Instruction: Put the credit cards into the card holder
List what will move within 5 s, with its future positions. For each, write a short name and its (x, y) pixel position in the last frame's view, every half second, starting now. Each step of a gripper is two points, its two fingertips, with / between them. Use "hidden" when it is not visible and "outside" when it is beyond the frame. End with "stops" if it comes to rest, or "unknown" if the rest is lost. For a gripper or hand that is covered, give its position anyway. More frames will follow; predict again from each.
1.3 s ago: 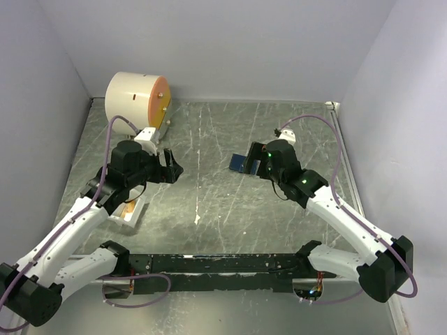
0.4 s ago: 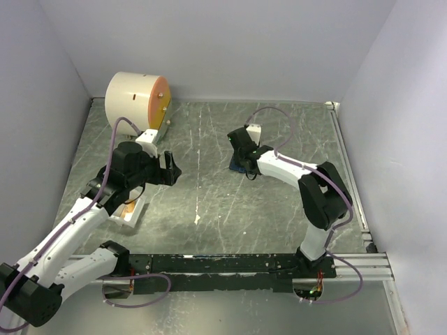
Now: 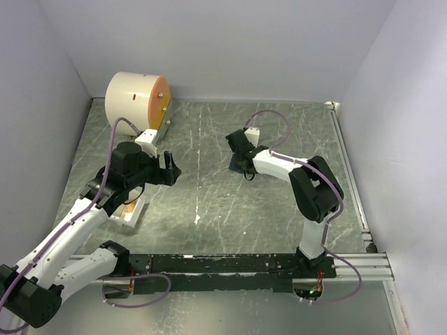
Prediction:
blue card holder: (244, 165) (238, 171) (233, 177) (228, 183) (218, 185) (215, 189) (214, 190) (210, 189) (206, 187) (206, 179) (208, 174)
robot's left gripper: (159, 167)/(180, 171) (159, 166)/(179, 170) (164, 178)/(183, 177) (181, 185)/(197, 182) (194, 184)/(208, 180) (202, 185)/(206, 184) (206, 186)/(206, 186) (200, 186)/(200, 186) (196, 181)/(196, 181) (194, 172)/(194, 172) (194, 169)/(194, 169)
robot's right gripper: (240, 163)/(247, 165) (241, 164)/(246, 165) (243, 181)/(247, 180) (230, 184)/(233, 183) (219, 186)/(222, 184) (216, 188)/(218, 186) (219, 189)/(221, 187) (225, 190)/(227, 189) (212, 182)/(224, 184) (209, 194)/(219, 197) (209, 193)/(214, 194)

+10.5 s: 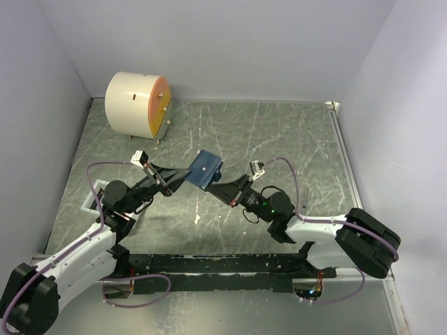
blue card holder: (205, 170) (207, 182) (207, 192) (206, 199) (206, 200) (207, 200) (210, 200) (211, 200) (208, 199) stops
robot's left gripper: (190, 171)/(190, 171) (189, 179)/(194, 168) (174, 191)/(185, 185) (192, 198)/(202, 193) (193, 203)/(201, 201) (193, 203)/(196, 202) (198, 201)/(198, 201) (200, 201)/(200, 201) (196, 202)/(203, 200) stops
robot's right gripper: (206, 186)/(206, 186) (209, 188)/(210, 188) (210, 207)/(211, 207) (211, 209)/(212, 209) (212, 210)/(212, 210) (217, 211)/(221, 210) (221, 208)/(224, 207) (221, 208)/(224, 207) (219, 206)/(220, 206) stops

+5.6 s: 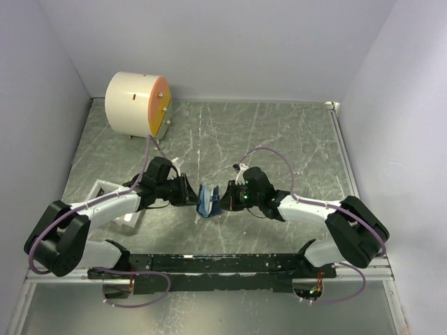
robot's right gripper: (217, 206)/(217, 206) (216, 206)/(216, 206) (215, 197)/(222, 197) (203, 205)/(210, 204) (199, 208)/(204, 207) (202, 207)/(208, 206) (201, 209)/(208, 208) (205, 208)/(211, 207) (206, 208)/(212, 207) (206, 208)/(212, 208) (200, 201)/(207, 200)

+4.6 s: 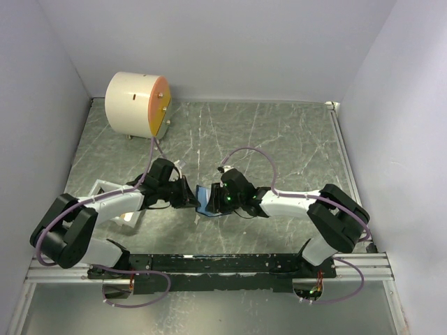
blue card holder: (212, 201) (206, 193) (207, 199) (207, 200) (208, 202) (209, 201) stops
robot's left gripper: (200, 205)/(200, 205) (197, 197)/(197, 197) (196, 201)/(196, 201) (196, 201)/(196, 201) (197, 203)/(197, 203) (200, 204)/(200, 204) (202, 201)/(202, 201) (182, 201)/(200, 196) (145, 186)/(166, 177) (115, 174)/(141, 171) (122, 197)/(141, 186)
robot's right gripper: (206, 209)/(213, 208) (199, 201)/(206, 200) (197, 204)/(205, 203) (208, 204)/(216, 203) (197, 195)/(203, 194) (200, 200)/(206, 200) (210, 202)/(218, 202) (203, 197)/(213, 196) stops

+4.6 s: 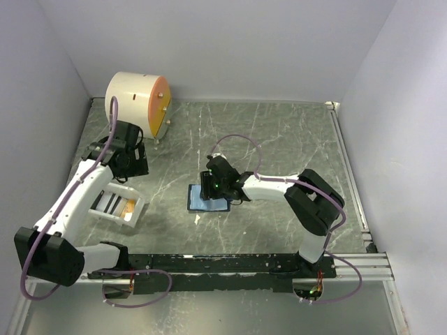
white tray with cards: (115, 203) (120, 200) (125, 197) (130, 194) (132, 192) stops
robot's left gripper: (115, 177)/(140, 173) (125, 197)/(142, 186) (138, 189)/(150, 180) (151, 182)/(160, 177) (148, 175)/(162, 170) (129, 182)/(150, 179) (129, 189)/(150, 189) (123, 187)/(144, 188) (125, 185)/(148, 186) (120, 185)/(141, 187) (111, 185)/(132, 186)

